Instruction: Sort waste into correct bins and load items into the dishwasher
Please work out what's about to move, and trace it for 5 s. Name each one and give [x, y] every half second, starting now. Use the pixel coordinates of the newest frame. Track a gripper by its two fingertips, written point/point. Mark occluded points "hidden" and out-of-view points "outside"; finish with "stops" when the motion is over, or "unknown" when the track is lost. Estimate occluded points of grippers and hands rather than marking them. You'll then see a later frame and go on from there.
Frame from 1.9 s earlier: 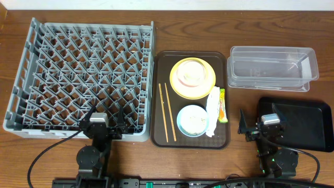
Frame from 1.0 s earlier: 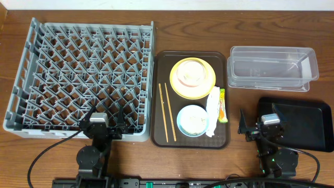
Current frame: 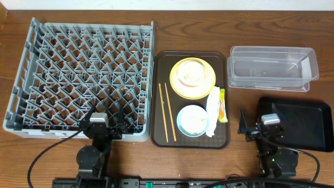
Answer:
robot's left gripper: [96, 106]/[121, 107] [96, 106]/[121, 107] [96, 106]/[121, 107] [96, 106]/[121, 107] [96, 106]/[121, 107] [95, 106]/[121, 107] [88, 99]/[117, 102] [121, 79]/[144, 81] [139, 87]/[157, 88] [149, 94]/[159, 95] [163, 106]/[164, 106]

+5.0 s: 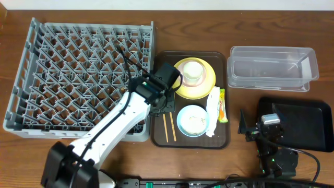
wooden chopstick: [163, 113] [163, 113] [163, 113] [158, 107] [148, 96] [139, 86] [139, 93] [139, 100] stops
robot's left gripper: [163, 106]/[164, 106] [160, 107]/[166, 107] [159, 112]/[165, 111] [161, 113]/[165, 113] [166, 114]/[167, 113] [142, 87]/[143, 87] [141, 94]/[142, 94] [131, 87]/[142, 88] [159, 97]/[169, 98] [167, 109]/[175, 109] [166, 109]/[173, 109]

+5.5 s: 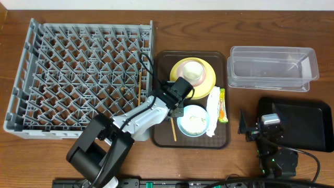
wooden chopstick: [170, 112] [160, 100] [150, 88] [139, 89] [140, 92] [144, 97] stops
robot's left gripper: [169, 109]/[173, 109] [169, 109]/[170, 109] [156, 83]/[158, 83] [139, 85]/[140, 85] [139, 87]/[140, 87] [136, 89]/[145, 89] [134, 83]/[145, 84] [146, 82]/[156, 83] [177, 103]/[188, 107] [202, 117]/[212, 122] [201, 116]/[211, 120]

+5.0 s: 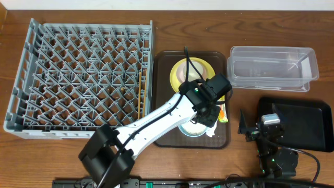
light blue bowl with food scraps: [193, 121] [193, 121] [193, 121] [191, 120] [183, 116] [178, 114] [175, 112] [175, 111] [175, 109] [169, 103] [160, 94]
robot's left gripper: [201, 116]/[211, 120] [201, 123]/[210, 127] [204, 125]/[212, 129] [200, 123]/[208, 128] [189, 118]/[198, 123] [186, 115]/[194, 119] [185, 119]/[193, 123] [187, 119]/[192, 122] [189, 116]/[190, 117] [184, 96]/[185, 97] [139, 66]/[140, 66]

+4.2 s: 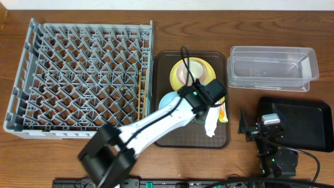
light blue bowl with food scraps: [175, 108] [166, 99] [157, 91] [148, 82] [174, 100] [180, 109] [184, 116] stops
robot's left gripper: [190, 113]/[191, 113] [168, 82]/[169, 82] [136, 65]/[137, 65] [162, 79]/[163, 79] [197, 114]/[198, 115] [197, 122]/[200, 124] [196, 109]/[210, 115] [151, 73]/[175, 76] [141, 71]/[167, 72] stops
robot's right gripper: [241, 109]/[271, 105] [241, 109]/[271, 105] [241, 109]/[271, 105] [241, 109]/[271, 105] [241, 109]/[271, 105] [241, 109]/[271, 105] [239, 108]/[269, 103] [244, 99]/[274, 95] [260, 106]/[275, 107] [252, 112]/[270, 115] [250, 113]/[266, 117]

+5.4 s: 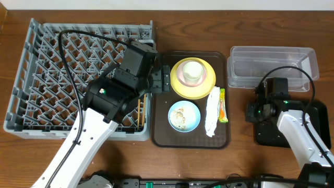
black rectangular tray: [292, 124] [280, 122] [275, 121] [275, 121] [274, 121] [273, 118] [273, 112] stops
robot's right gripper: [246, 114]/[254, 116] [235, 110]/[243, 110] [229, 106]/[234, 106] [230, 109]/[238, 108] [232, 115]/[236, 115] [235, 110]/[235, 110] [235, 106]/[235, 106] [233, 103]/[238, 103] [226, 93]/[236, 92] [179, 127]/[185, 120] [178, 131]/[180, 127]

